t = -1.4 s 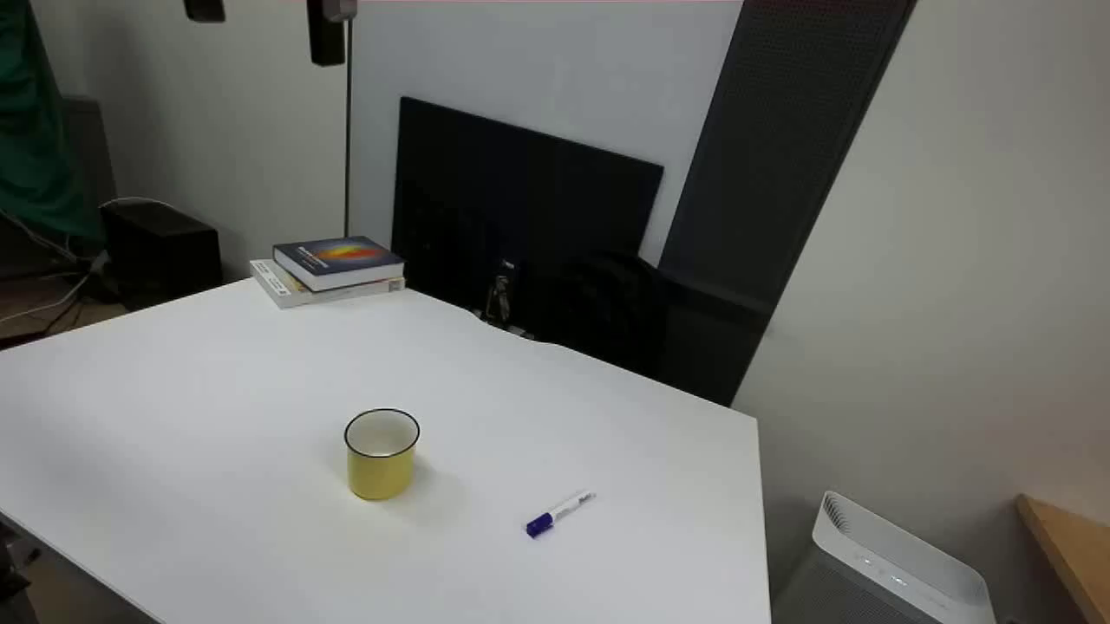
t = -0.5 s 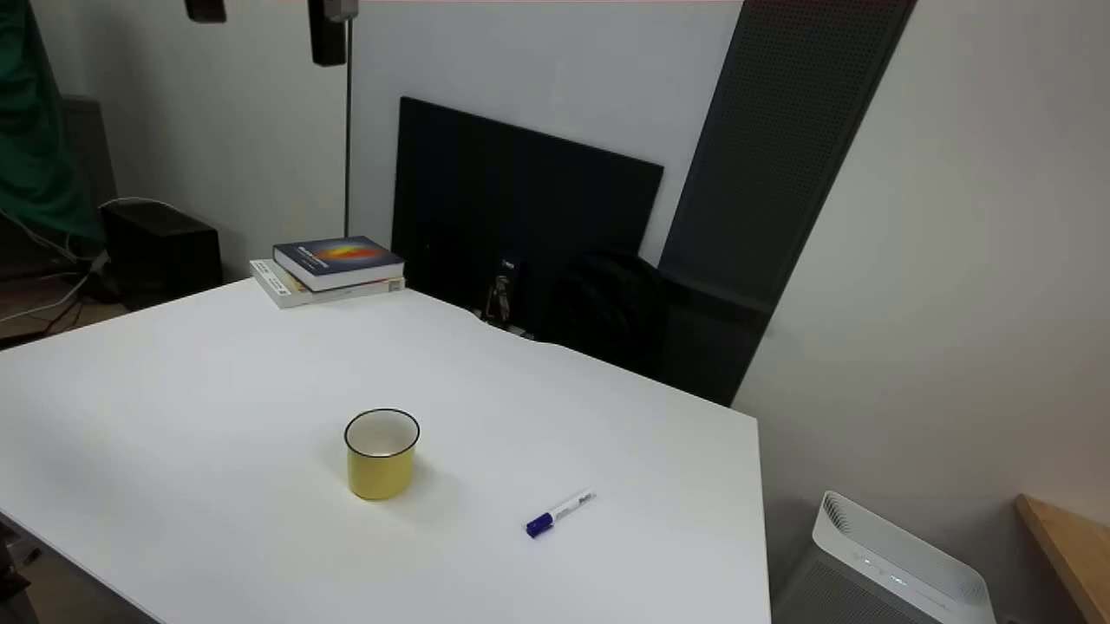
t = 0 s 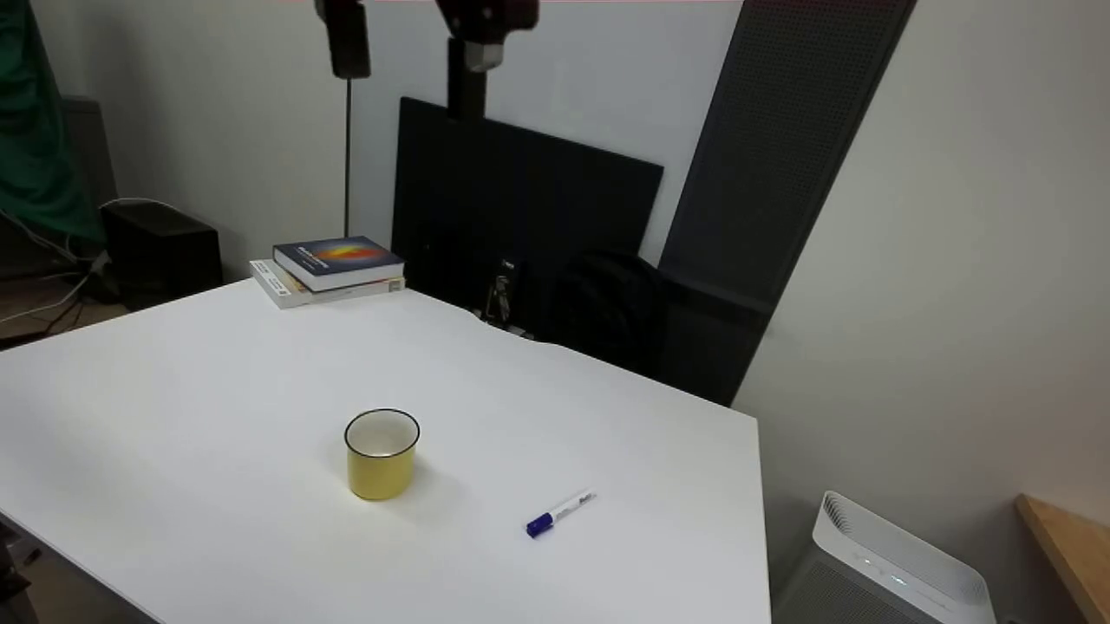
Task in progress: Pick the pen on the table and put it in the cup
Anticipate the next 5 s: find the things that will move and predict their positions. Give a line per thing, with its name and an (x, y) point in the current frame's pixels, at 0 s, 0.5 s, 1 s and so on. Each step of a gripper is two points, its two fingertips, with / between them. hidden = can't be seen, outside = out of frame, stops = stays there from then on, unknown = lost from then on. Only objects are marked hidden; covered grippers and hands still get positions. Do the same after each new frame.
gripper: (468, 117)/(362, 76) (615, 268)/(511, 200) (669, 382)/(577, 307) (680, 389)/(588, 315) (649, 432)/(562, 363) (602, 532)/(528, 473) (588, 571)/(533, 516) (581, 576)/(543, 522) (571, 538)/(538, 493) stops

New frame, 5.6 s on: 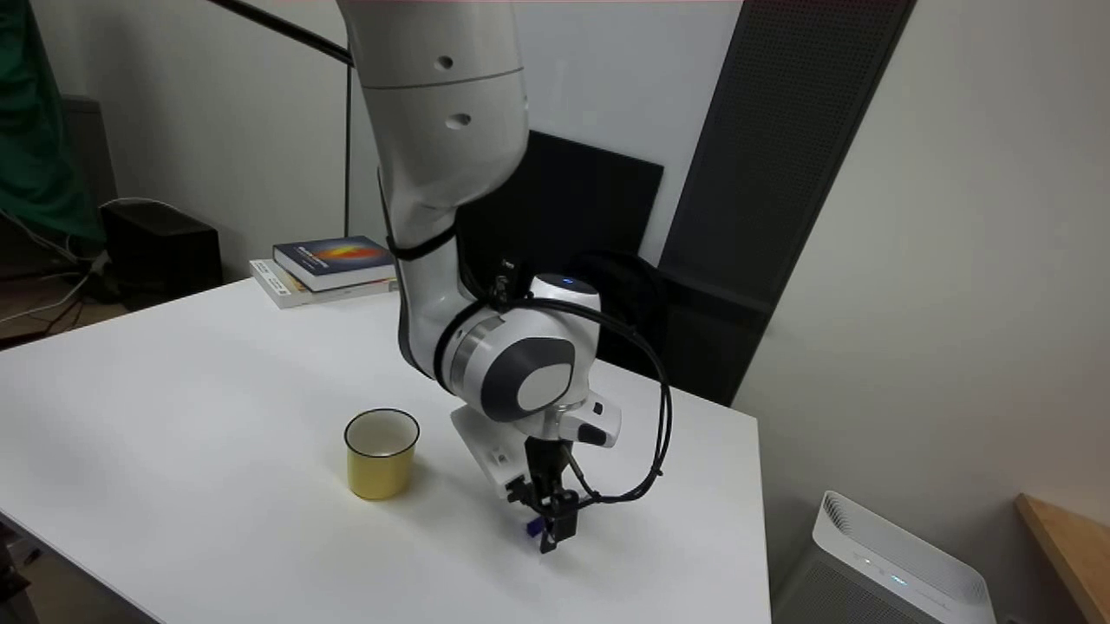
white marker pen with blue cap: (560, 513) (560, 513) (560, 513) (566, 521) (557, 508) (532, 478) (499, 440) (467, 409) (401, 406) (389, 414) (378, 422)
gripper: (547, 546)/(517, 500) (554, 540)/(519, 494) (555, 546)/(529, 511) (558, 538)/(549, 526) (555, 533)/(547, 523) (526, 489)/(517, 481) (490, 451)/(482, 444) (458, 418)/(449, 412) (392, 411)/(381, 405) (356, 415)/(344, 409) (348, 425)/(336, 418)

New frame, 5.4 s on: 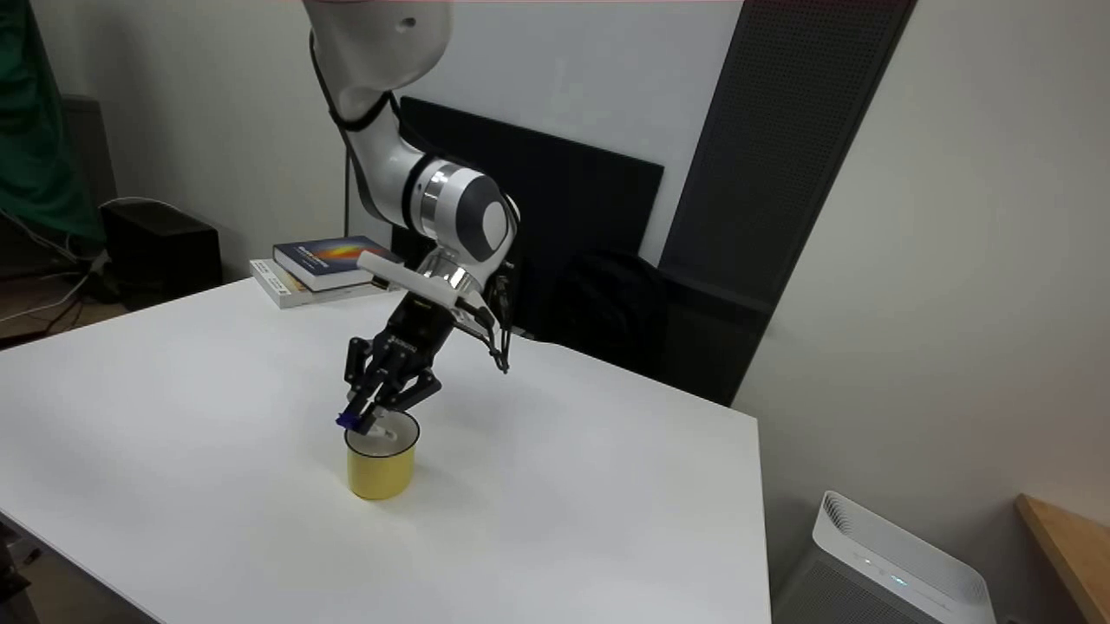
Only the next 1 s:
white marker pen with blue cap: (369, 428) (373, 439) (378, 449)
gripper: (358, 432)/(346, 425) (370, 439)/(353, 429) (399, 436)/(356, 413)

